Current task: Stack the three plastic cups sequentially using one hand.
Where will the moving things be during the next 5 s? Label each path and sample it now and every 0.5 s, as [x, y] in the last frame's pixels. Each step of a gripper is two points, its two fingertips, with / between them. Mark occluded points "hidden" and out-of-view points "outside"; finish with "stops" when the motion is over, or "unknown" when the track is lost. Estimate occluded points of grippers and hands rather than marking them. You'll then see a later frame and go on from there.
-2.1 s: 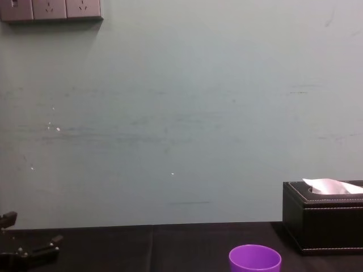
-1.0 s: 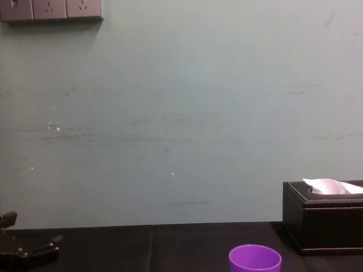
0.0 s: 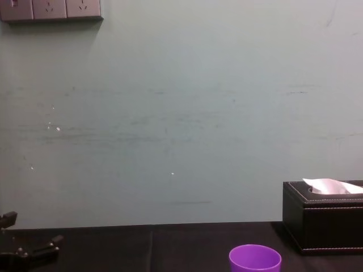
yellow-green plastic cup: hidden hidden hidden hidden hidden [336, 247] [299, 210] [282, 214] [266, 218] [256, 223] [255, 231]
right gripper: outside outside outside outside outside [316, 243]/[346, 224] [275, 200]/[305, 184] [258, 205]/[288, 189] [241, 210]/[271, 193] [231, 217]/[260, 198] [231, 225]/[260, 206]

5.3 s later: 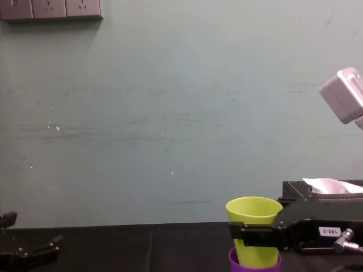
yellow-green plastic cup: [256, 235] [255, 259] [255, 269] stops
right gripper: [231, 230]/[260, 211] [230, 233]/[262, 208] [229, 234]/[263, 207] [245, 229]/[277, 202] [287, 234]/[319, 207] [328, 245]/[362, 218] outside outside outside outside outside

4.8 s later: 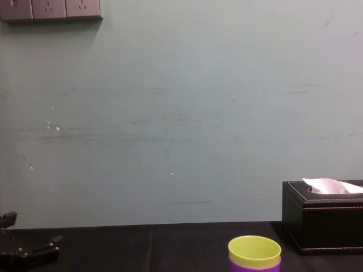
blue plastic cup: hidden hidden hidden hidden hidden hidden [269, 271] [276, 245] [272, 214] [262, 207] [257, 208]
right gripper: outside outside outside outside outside outside [254, 271]/[285, 271] [261, 248]/[290, 235] [256, 215]/[283, 196] [246, 208]/[272, 190] [240, 209]/[266, 192]

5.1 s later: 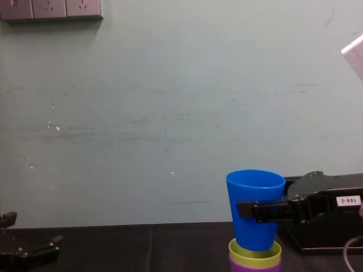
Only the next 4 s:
blue plastic cup: [256, 209] [255, 213] [254, 218] [254, 225] [255, 240] [255, 255] [256, 261] stops
right gripper: [239, 209]/[265, 192] [238, 214]/[264, 197] [238, 219]/[264, 202] [237, 224]/[263, 206] [237, 227]/[263, 205] [237, 230]/[262, 205] [254, 210]/[279, 186] [318, 206]/[347, 181] [345, 250]/[362, 228]

